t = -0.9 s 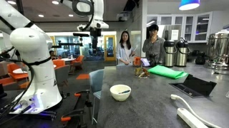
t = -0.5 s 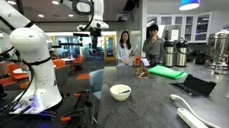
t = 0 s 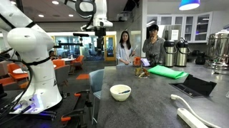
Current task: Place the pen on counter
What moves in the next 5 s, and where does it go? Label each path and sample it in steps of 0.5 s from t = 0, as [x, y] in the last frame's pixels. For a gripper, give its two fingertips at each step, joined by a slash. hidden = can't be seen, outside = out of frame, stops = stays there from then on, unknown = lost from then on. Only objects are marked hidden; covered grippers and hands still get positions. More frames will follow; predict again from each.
blue pen: [123, 92] [123, 92] [123, 92] [123, 92] [123, 92] [123, 92] [123, 92] [124, 87] [121, 80] [122, 87] [124, 95]
gripper: [101, 54]/[102, 51] [113, 62]/[118, 59] [119, 73]/[127, 70] [118, 81]/[127, 78] [119, 89]/[127, 86] [120, 94]/[127, 91] [123, 94]/[125, 93] [124, 89]/[125, 88] [120, 82]/[121, 82] [120, 87]/[121, 86] [123, 98]/[123, 97]

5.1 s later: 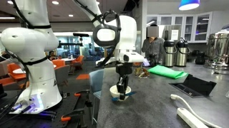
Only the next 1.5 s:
blue pen: [124, 96] [127, 113] [128, 114] [127, 111]
gripper: [123, 99]/[123, 98] [124, 107]/[125, 105] [132, 101]/[133, 94] [126, 80]/[128, 75]

